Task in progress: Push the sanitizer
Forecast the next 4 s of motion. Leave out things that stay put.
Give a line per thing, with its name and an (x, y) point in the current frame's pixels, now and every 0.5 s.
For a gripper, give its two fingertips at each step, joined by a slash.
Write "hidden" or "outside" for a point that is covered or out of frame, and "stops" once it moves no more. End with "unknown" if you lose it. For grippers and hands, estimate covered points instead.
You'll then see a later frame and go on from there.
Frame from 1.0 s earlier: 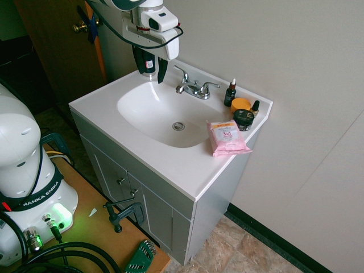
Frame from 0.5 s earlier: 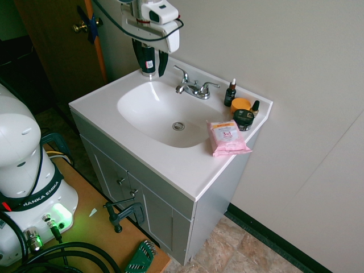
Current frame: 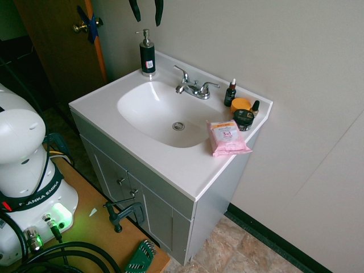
gripper: (160, 27)/(142, 22) (155, 17)/(140, 14) (147, 20)/(141, 18) (146, 25)/(146, 25) (146, 27)/(146, 27) (144, 31)/(144, 31) (152, 4)/(152, 4) (161, 21)/(161, 21) (153, 61)/(149, 59)

